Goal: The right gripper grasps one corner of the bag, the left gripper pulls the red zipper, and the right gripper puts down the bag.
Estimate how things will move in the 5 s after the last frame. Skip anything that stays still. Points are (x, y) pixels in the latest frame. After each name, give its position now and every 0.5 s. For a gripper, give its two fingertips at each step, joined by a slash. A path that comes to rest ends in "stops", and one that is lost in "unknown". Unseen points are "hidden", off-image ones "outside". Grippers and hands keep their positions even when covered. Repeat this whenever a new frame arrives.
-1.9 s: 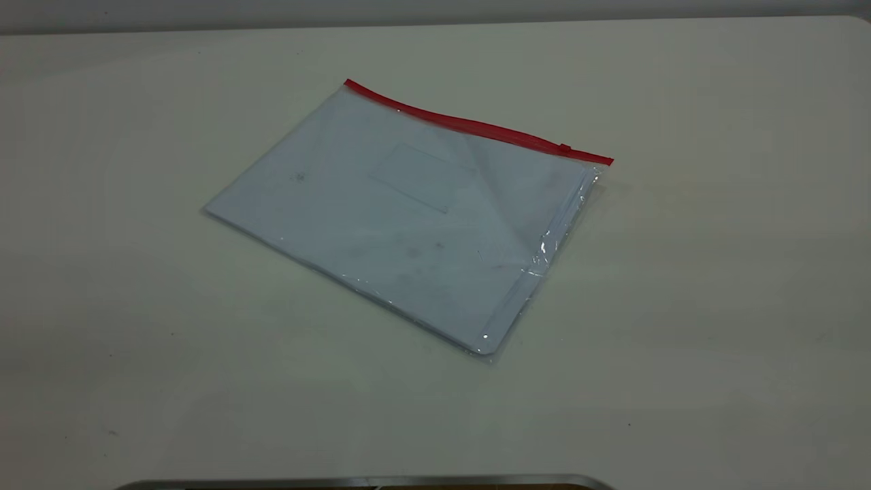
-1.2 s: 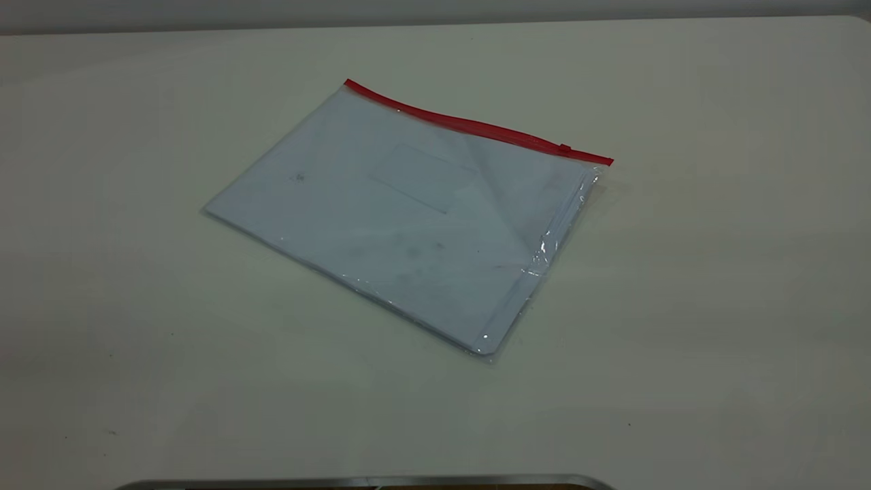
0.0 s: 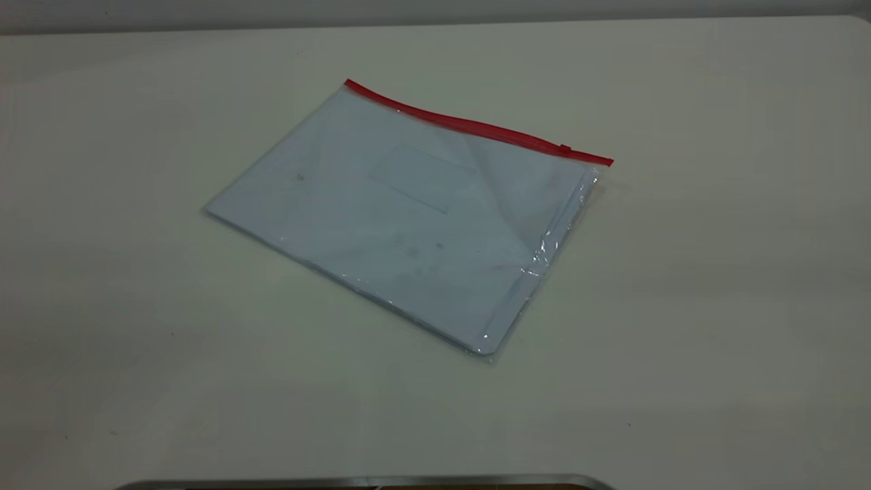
clear plastic bag with red zipper: (412, 210) (412, 210) (412, 210) (412, 210) (412, 210) (411, 208) (408, 207) (439, 269) (392, 236) (377, 229) (381, 235)
robot's left gripper: outside outside outside outside outside outside outside outside outside outside (360, 3)/(386, 4)
robot's right gripper: outside outside (771, 106)/(821, 131) (645, 155)/(682, 172) (581, 165)/(607, 184) (537, 182)/(562, 196) (545, 178)/(547, 179) (575, 222)/(576, 222) (490, 86)/(492, 86) (486, 126)/(487, 126) (481, 119)/(482, 120)

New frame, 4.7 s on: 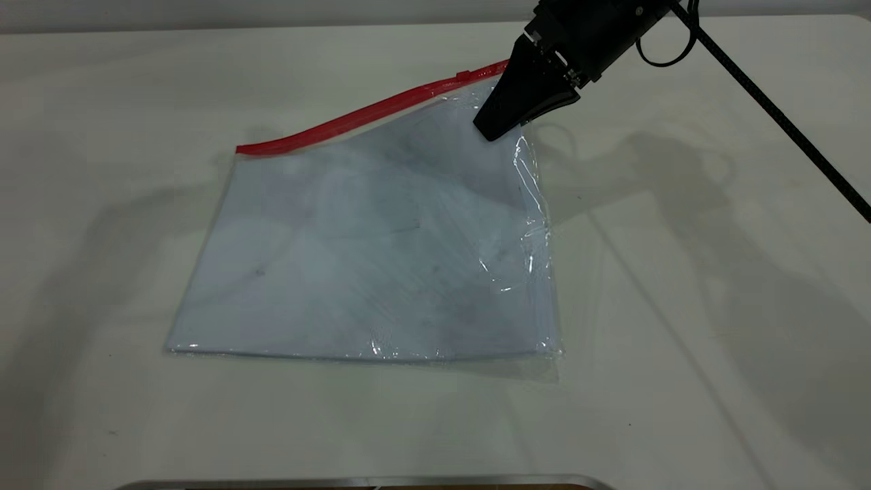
clear plastic bag with red zipper: (382, 235) (381, 234) (379, 233) (377, 231) (376, 230) (376, 229) (376, 229) (376, 229) (376, 229) (381, 226) (395, 215)
robot's left gripper: outside (392, 32)/(418, 33) (461, 33)/(487, 36) (458, 72)/(483, 76) (465, 68)/(486, 71) (468, 56)/(487, 61) (469, 60)/(486, 64) (472, 61)/(481, 64) (471, 65)/(477, 67) (471, 65)/(475, 67) (466, 61)/(468, 62)
robot's right gripper: (485, 124)/(486, 125) (479, 118)/(480, 118) (478, 116)/(479, 117) (478, 116)/(479, 117) (477, 115)/(478, 116) (476, 115)/(478, 115) (476, 114)/(477, 115) (477, 115)/(478, 116) (477, 115)/(478, 116) (477, 115)/(478, 116) (498, 97)/(499, 98)

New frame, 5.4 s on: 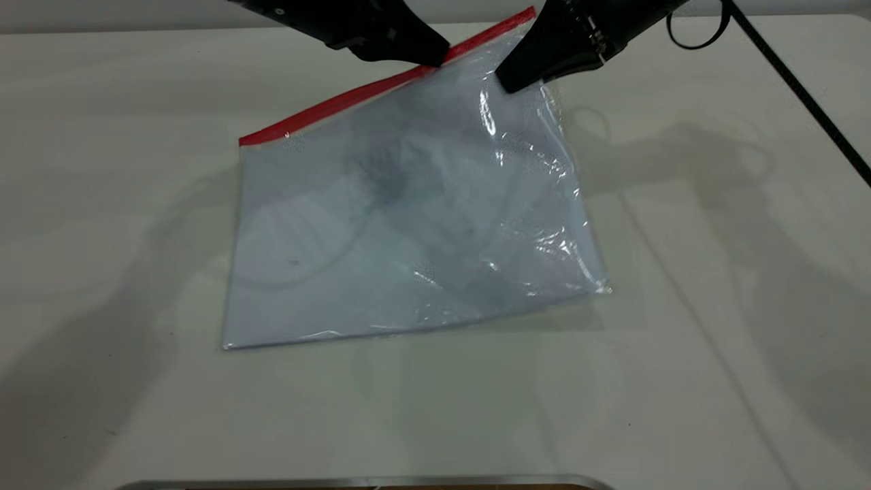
clear plastic bag with red zipper: (410, 195) (436, 168) (471, 158) (492, 162) (513, 177) (507, 202) stops
robot's left gripper: (439, 53)/(441, 54) (381, 55)/(383, 56) (319, 79)/(321, 81) (283, 96)/(285, 98) (291, 10)/(307, 12) outside outside outside outside outside outside
robot's right gripper: (509, 75)/(510, 76) (538, 36)/(538, 37) (581, 23)/(582, 24) (587, 21)/(588, 22) (580, 35)/(588, 40) (723, 98)/(765, 93) outside outside outside outside outside

